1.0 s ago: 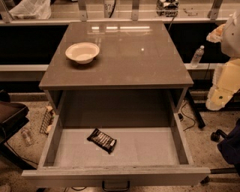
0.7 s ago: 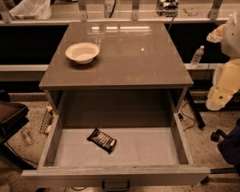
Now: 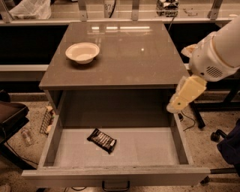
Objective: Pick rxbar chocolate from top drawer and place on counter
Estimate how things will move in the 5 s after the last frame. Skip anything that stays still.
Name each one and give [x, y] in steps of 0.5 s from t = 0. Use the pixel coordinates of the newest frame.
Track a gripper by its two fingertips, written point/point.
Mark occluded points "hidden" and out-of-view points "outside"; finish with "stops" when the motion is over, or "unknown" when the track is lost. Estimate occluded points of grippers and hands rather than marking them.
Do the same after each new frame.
robot gripper with yellow fingers: [170, 109]/[183, 52] [148, 118]/[167, 65] [127, 126]/[152, 79] [127, 124]/[152, 77] [125, 125]/[151, 78] [111, 140]/[134, 95] [102, 149]/[123, 106] [96, 155]/[117, 114] [92, 160]/[113, 121] [93, 155]/[108, 127] [95, 149]/[104, 132]

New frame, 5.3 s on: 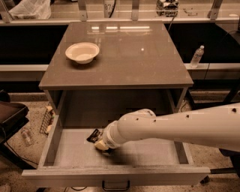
black rxbar chocolate bar: [101, 141] [100, 138] [98, 135] [105, 115] [115, 88] [108, 63] [121, 47] [141, 44] [154, 50] [154, 47] [151, 37]
robot gripper with yellow fingers: [96, 145]/[101, 136] [94, 142]/[99, 133] [92, 140]/[97, 130] [99, 119]/[104, 109] [108, 92]/[113, 82] [101, 65]/[106, 56] [113, 47]/[117, 40] [133, 42]/[137, 38] [146, 47]/[150, 44] [147, 46]/[150, 42] [144, 36]/[147, 32]

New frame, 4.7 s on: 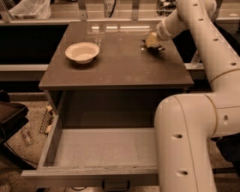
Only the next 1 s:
black rxbar chocolate bar: [153, 46] [150, 37] [147, 37]
robot gripper with yellow fingers: [147, 45]/[150, 41] [143, 36]/[147, 32] [140, 35]/[144, 32]

